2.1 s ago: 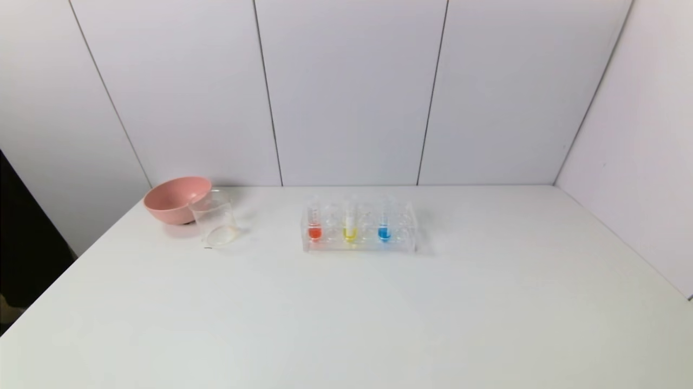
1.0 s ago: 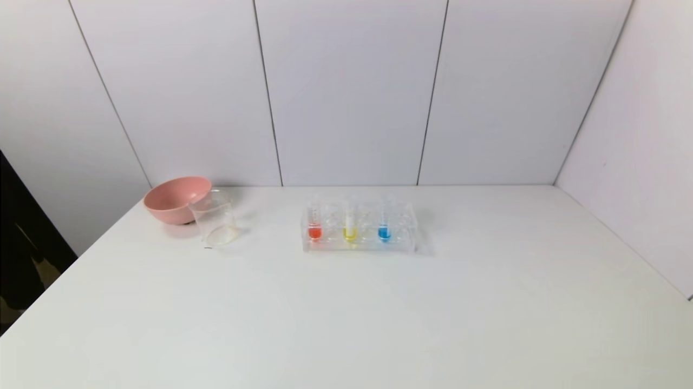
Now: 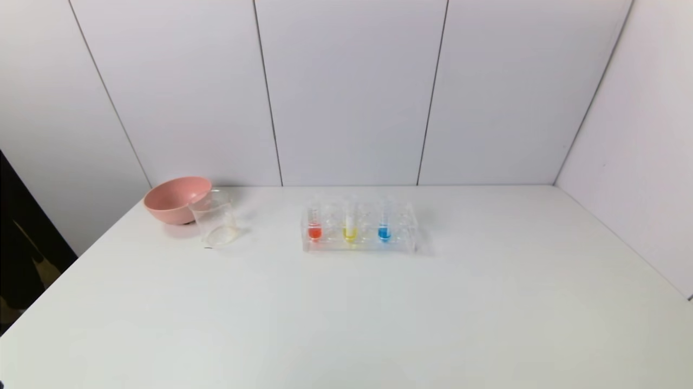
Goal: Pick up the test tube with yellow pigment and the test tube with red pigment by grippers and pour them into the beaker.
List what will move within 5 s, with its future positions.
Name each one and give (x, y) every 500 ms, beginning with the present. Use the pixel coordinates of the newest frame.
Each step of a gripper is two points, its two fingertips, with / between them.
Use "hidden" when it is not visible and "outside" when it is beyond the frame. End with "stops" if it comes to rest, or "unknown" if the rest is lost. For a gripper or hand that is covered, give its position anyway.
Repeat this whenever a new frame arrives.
robot's left gripper: outside (20, 187)/(89, 192) (156, 163)/(210, 168) (232, 182)/(265, 199) (260, 178)/(281, 199) (280, 177)/(292, 204) (292, 180)/(302, 210) (308, 186)/(317, 214) (314, 190)/(324, 217) (317, 192)/(327, 218) (320, 195)/(329, 217)

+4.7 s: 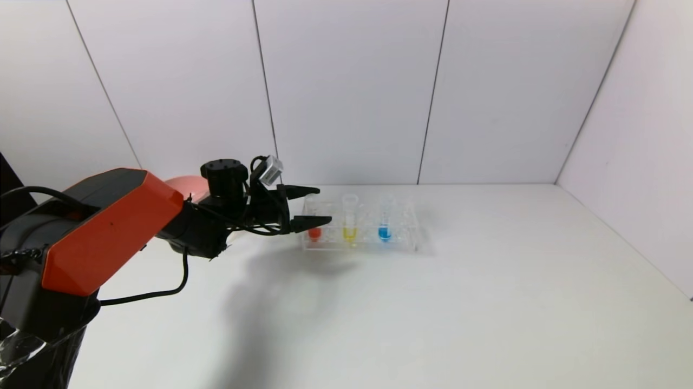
test tube with red pigment: (314, 219) (314, 219) (314, 219) (314, 218) (313, 212) (312, 204) (311, 191) (292, 166) (246, 141) (190, 135) (140, 141)
robot's left gripper: (318, 193)/(328, 217) (323, 200)/(329, 215) (325, 204)/(328, 211) (325, 204)/(328, 210) (325, 198)/(327, 204) (324, 189)/(327, 195) (324, 175)/(326, 181) (311, 153)/(314, 159) (254, 123)/(261, 126) (198, 115)/(208, 117) (141, 124)/(151, 125)

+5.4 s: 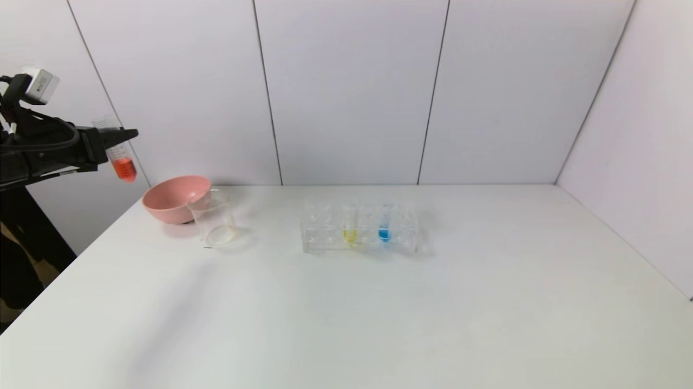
test tube with red pigment: (116, 149) (124, 152) (131, 155) (136, 158) (145, 160) (146, 159) (144, 163) (140, 172) (139, 174) (148, 176) (153, 176)
robot's left gripper: (122, 132)/(131, 133) (132, 137)/(141, 138) (136, 140)/(145, 141) (140, 139)/(149, 140) (153, 145)/(161, 146) (154, 144)/(162, 146) (153, 146)/(161, 148) (155, 159)/(161, 166) (153, 164)/(158, 173) (165, 168)/(168, 177) (169, 165)/(172, 175)

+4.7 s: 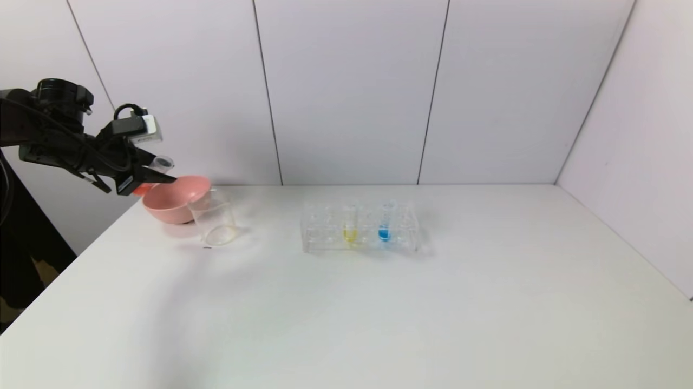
test tube with red pigment: (153, 176) (153, 176) (155, 182) (158, 189) (161, 193) stops
robot's left gripper: (169, 168)/(172, 177) (167, 166)/(171, 175) (178, 171)/(182, 180) (176, 180)/(180, 188) (177, 185)/(181, 192) (175, 187)/(179, 194) (176, 187)/(180, 194) (174, 190)/(178, 198) stops

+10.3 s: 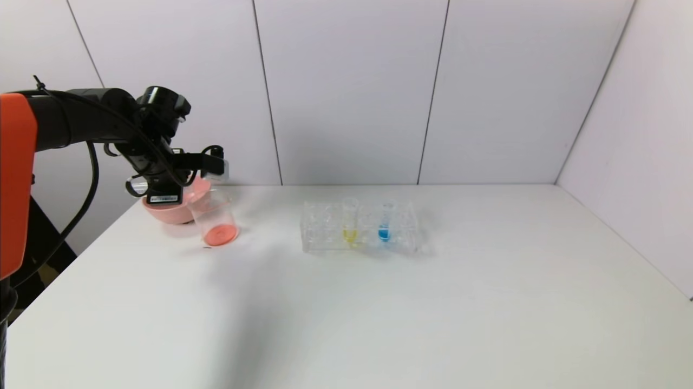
test tube with red pigment: (163, 188) (163, 187) (162, 187) (160, 186) (159, 180) (158, 162) (151, 117) (154, 122) (158, 150) (162, 166) (175, 179)
robot's left gripper: (179, 186)/(179, 197) (180, 186)/(179, 197) (179, 185)/(177, 196) (177, 185)/(176, 196) (171, 179)/(172, 190) (171, 153)/(179, 161) (155, 103)/(167, 106) (154, 105)/(167, 106) (157, 131)/(169, 132) (160, 143)/(172, 144) (158, 153)/(187, 154)

